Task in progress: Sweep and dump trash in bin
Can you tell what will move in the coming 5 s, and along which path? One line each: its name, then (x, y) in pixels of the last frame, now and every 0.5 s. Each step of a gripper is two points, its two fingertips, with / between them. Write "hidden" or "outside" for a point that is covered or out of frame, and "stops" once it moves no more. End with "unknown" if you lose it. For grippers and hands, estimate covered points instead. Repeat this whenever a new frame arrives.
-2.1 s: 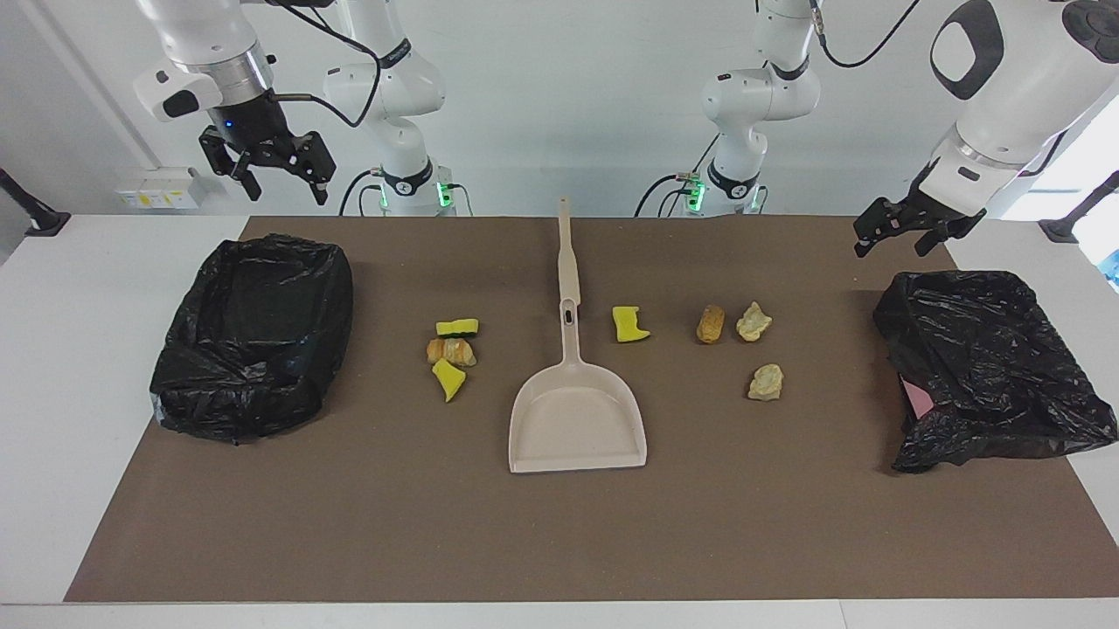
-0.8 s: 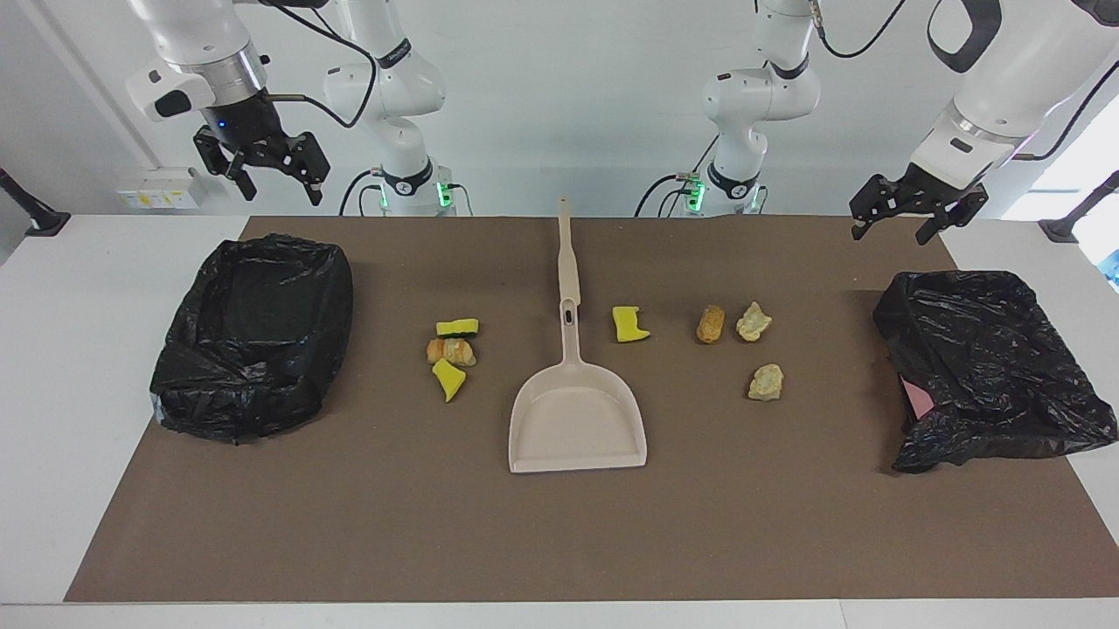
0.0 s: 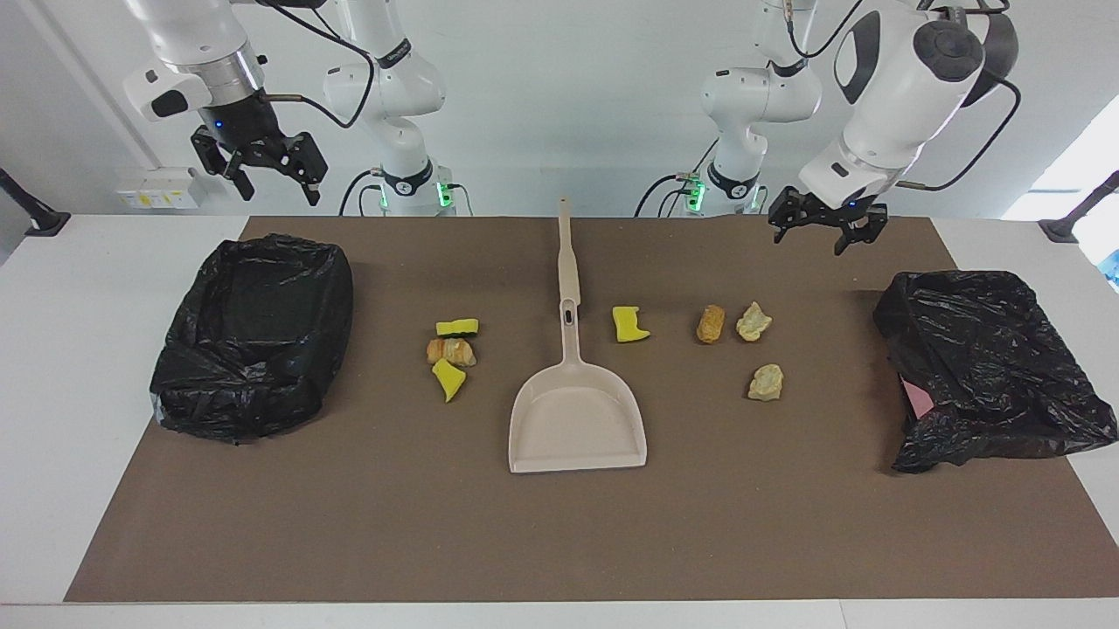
beige hand brush: (566, 262) (566, 262) (566, 262) (566, 262) (566, 262) (566, 263) (566, 264) (615, 261) (683, 284) (751, 314) (789, 330)
robot's left gripper: (753, 240)/(807, 253) (662, 243)/(711, 254) (587, 248)/(632, 254) (559, 240)/(601, 246) (553, 234)/(594, 238) (558, 238)/(582, 240) (566, 240)/(577, 241) (601, 227)/(612, 225) (665, 246)/(677, 244) (742, 277)/(755, 276) (783, 300)/(795, 299)
robot's right gripper: (252, 197)/(313, 202) (252, 197)/(313, 202) (252, 197)/(313, 202) (252, 197)/(314, 202) (252, 197)/(314, 202) (252, 197)/(314, 202) (253, 196)/(314, 201) (266, 198)/(328, 201) (370, 259)/(430, 263) (500, 318)/(553, 320) (543, 339)/(592, 338)

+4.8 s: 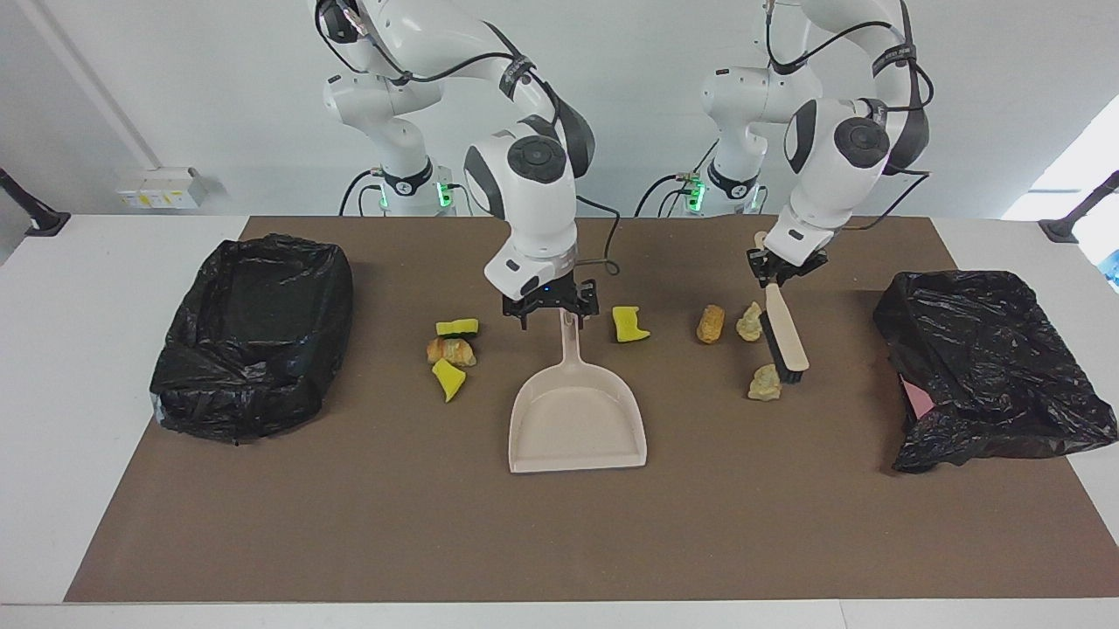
beige dustpan: (577, 409) (577, 409) (581, 412) (580, 397) (557, 332) (548, 306) (565, 309) (575, 313) stops
beige hand brush: (782, 323) (786, 338) (742, 331) (713, 319) (752, 315) (797, 322) (781, 320) (737, 314) (671, 303) (616, 282) (615, 278)
L-shaped yellow sponge piece: (628, 323) (628, 323) (628, 323) (628, 323) (628, 323) (628, 323) (629, 325) (628, 324) (606, 317) (565, 300) (563, 299)
brown nugget: (710, 323) (710, 323) (707, 321) (698, 316) (698, 316) (698, 316) (698, 316) (673, 311) (626, 300) (589, 285) (592, 285)
pale food chunk: (754, 321) (752, 321) (746, 321) (745, 325) (743, 325) (743, 325) (740, 325) (706, 324) (643, 322) (586, 309) (585, 309)
pale food chunk: (766, 383) (752, 380) (700, 366) (655, 343) (659, 345) (659, 346) (659, 346) (657, 351) (647, 358) stops
robot's left gripper: (778, 293)/(790, 292) (776, 305)/(788, 306) (749, 300)/(760, 307) (734, 297)/(743, 306) (771, 281)/(783, 288) (805, 282)/(818, 285) (781, 285)/(792, 287) (723, 280)/(734, 281) (664, 270)/(676, 272) (621, 246)/(631, 250) (661, 259)/(673, 263)
robot's right gripper: (537, 334)/(587, 333) (550, 337)/(590, 335) (558, 338)/(574, 336) (508, 337)/(522, 328) (468, 300)/(475, 287) (472, 296)/(473, 283) (498, 298)/(501, 285) (506, 300)/(510, 288) stops

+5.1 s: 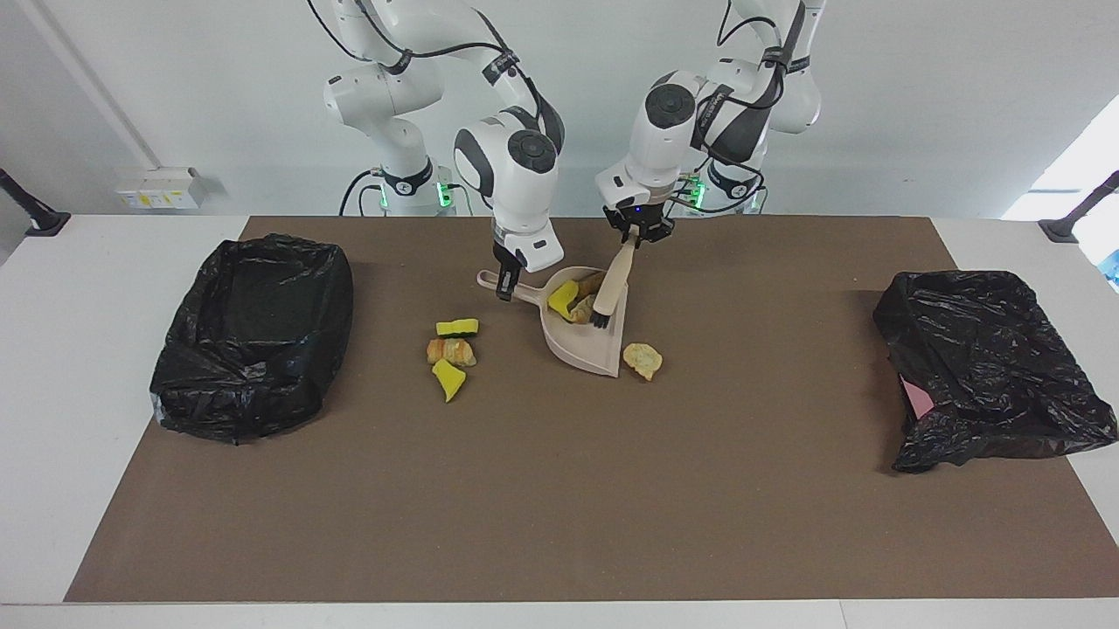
beige dustpan: (579, 314) (579, 314) (579, 314) (579, 314) (555, 313) (461, 305) (326, 290) (221, 267) (202, 261) (223, 267) (203, 260)
beige hand brush: (615, 278) (697, 328) (644, 328) (619, 308) (649, 312) (644, 289) (619, 267) stops
L-shaped yellow sponge piece: (563, 299) (565, 299) (563, 299) (561, 299) (542, 296) (451, 286) (322, 269) (214, 248) (194, 243) (230, 257) (234, 259)
brown nugget: (593, 285) (600, 288) (601, 287) (599, 283) (583, 282) (499, 272) (373, 256) (268, 237) (248, 233) (277, 246) (281, 260)
pale food chunk: (586, 309) (598, 314) (596, 310) (587, 295) (573, 302) (486, 294) (358, 281) (254, 260) (237, 255) (283, 274) (305, 280)
pale food chunk: (642, 360) (642, 360) (613, 339) (583, 317) (568, 322) (476, 316) (339, 307) (240, 286) (225, 282) (275, 301) (292, 304)
robot's left gripper: (669, 264)/(681, 268) (712, 319)/(724, 324) (651, 289)/(662, 295) (639, 276)/(650, 281) (686, 286)/(698, 289) (652, 262)/(663, 262) (608, 236)/(619, 236) (603, 242)/(626, 240) (618, 262)/(660, 260) (688, 287)/(734, 290) (766, 302)/(816, 308)
robot's right gripper: (506, 300)/(509, 288) (506, 300)/(509, 288) (506, 300)/(509, 288) (506, 300)/(509, 288) (501, 303)/(505, 291) (406, 293)/(412, 280) (240, 269)/(251, 255) (116, 238)/(126, 224) (94, 238)/(102, 223) (119, 239)/(125, 224) (88, 218)/(96, 203)

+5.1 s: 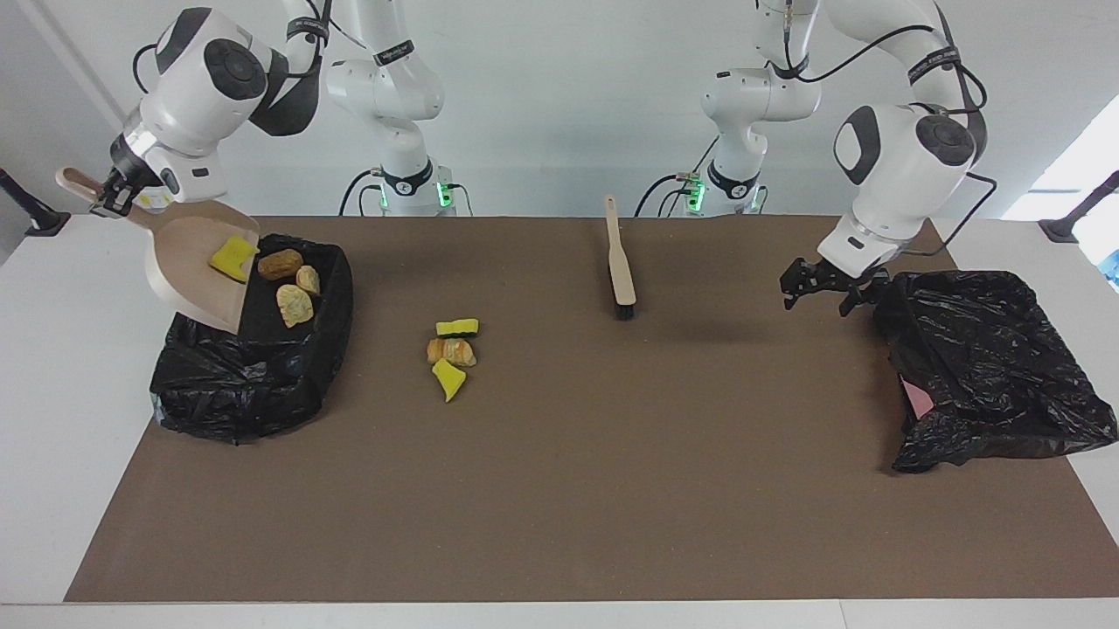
beige dustpan: (194, 257) (201, 259) (210, 245) (272, 225) (383, 244) (473, 295) (579, 366) (621, 392) (648, 433) stops
L-shaped yellow sponge piece: (233, 259) (250, 267) (250, 283) (250, 303) stops
robot's left gripper: (792, 307)/(843, 313) (840, 311)/(893, 314) (856, 269)/(911, 266) (855, 248)/(911, 246) (858, 248)/(916, 247) (861, 250)/(918, 250) (860, 249)/(917, 248) (862, 247)/(919, 246) (863, 247)/(920, 246) (855, 247)/(913, 248) (804, 281)/(861, 287)
robot's right gripper: (95, 212)/(102, 197) (119, 212)/(124, 196) (142, 195)/(144, 179) (201, 142)/(207, 130) (324, 176)/(337, 169) (435, 214)/(452, 211) (554, 284)/(572, 282) (622, 346)/(640, 345) (627, 357)/(644, 356) (611, 344)/(659, 340) (603, 273)/(650, 269)

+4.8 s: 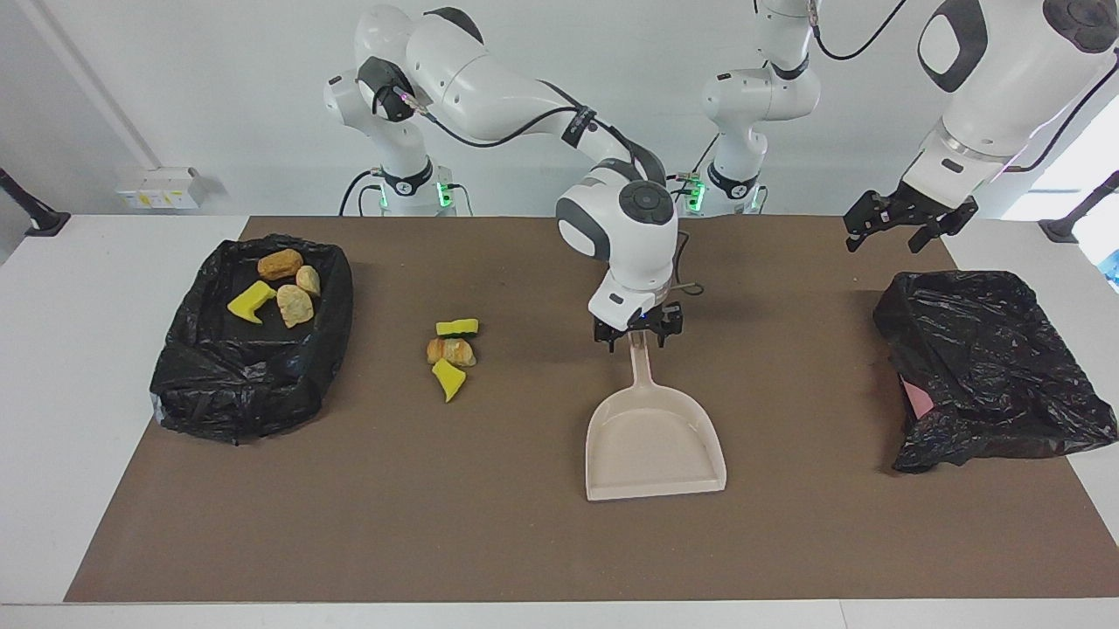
beige dustpan: (652, 437) (652, 437) (652, 437) (652, 437) (652, 437) (651, 437) (671, 440) (714, 433) (714, 398) (674, 368) (634, 352)
beige hand brush: hidden (621, 269) (621, 269) (621, 269) (621, 269) (620, 269) (601, 272) (526, 290) (438, 318) (416, 327) (436, 330)
robot's left gripper: (827, 266)/(885, 269) (744, 314)/(799, 322) (652, 337)/(703, 345) (625, 362)/(674, 366) (627, 367)/(657, 368) (631, 366)/(647, 366) (676, 374)/(693, 376) (746, 362)/(762, 371) (786, 354)/(796, 369) (744, 340)/(749, 355) (695, 324)/(700, 338)
robot's right gripper: (602, 299)/(650, 296) (599, 240)/(642, 234) (586, 219)/(625, 213) (591, 223)/(625, 218) (607, 228)/(618, 226) (606, 231)/(617, 229) (581, 233)/(592, 231) (513, 238)/(526, 237) (421, 267)/(434, 268) (397, 275)/(410, 276) (436, 282)/(449, 283)

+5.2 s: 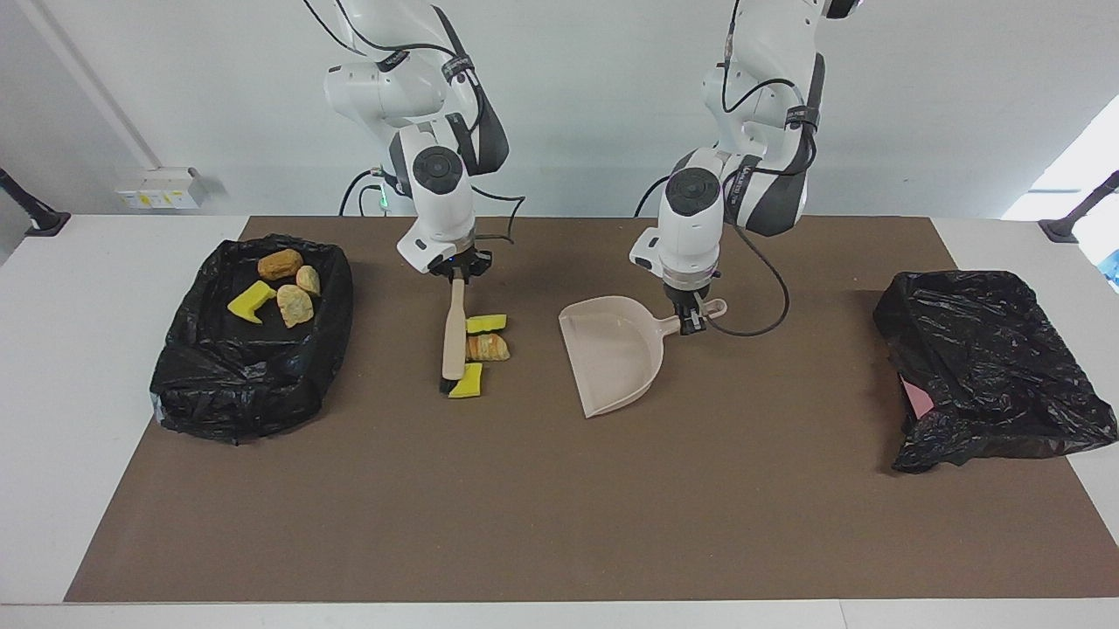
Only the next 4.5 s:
beige dustpan: (617, 349) (606, 345) (590, 341) (633, 351) (707, 368) (804, 348) (909, 320) (996, 301) (1028, 307) (1045, 317)
beige hand brush: (455, 330) (491, 323) (549, 310) (532, 282) (550, 248) (567, 263) stops
yellow sponge strip with dark backing: (486, 323) (527, 321) (593, 318) (638, 327) (712, 340) (806, 323) (908, 296) (989, 276) (1007, 286) (1001, 305)
small bread roll: (486, 348) (529, 349) (600, 351) (646, 363) (722, 380) (816, 364) (922, 337) (1010, 315) (1010, 329) (974, 355)
yellow sponge wedge: (467, 381) (510, 377) (577, 369) (622, 381) (698, 399) (789, 378) (894, 350) (982, 330) (993, 351) (974, 386)
robot's left gripper: (681, 320)/(687, 333) (661, 315)/(666, 327) (655, 316)/(660, 328) (686, 330)/(692, 343) (780, 346)/(787, 360) (881, 336)/(888, 352) (1000, 307)/(1007, 323) (1101, 276)/(1112, 291) outside outside
robot's right gripper: (456, 281)/(468, 281) (526, 270)/(538, 269) (549, 258)/(561, 256) (506, 213)/(519, 212) (545, 197)/(557, 198) (567, 221)/(578, 221) (566, 225)/(578, 225) (555, 231)/(591, 230) (516, 265)/(563, 267) (435, 285)/(488, 288)

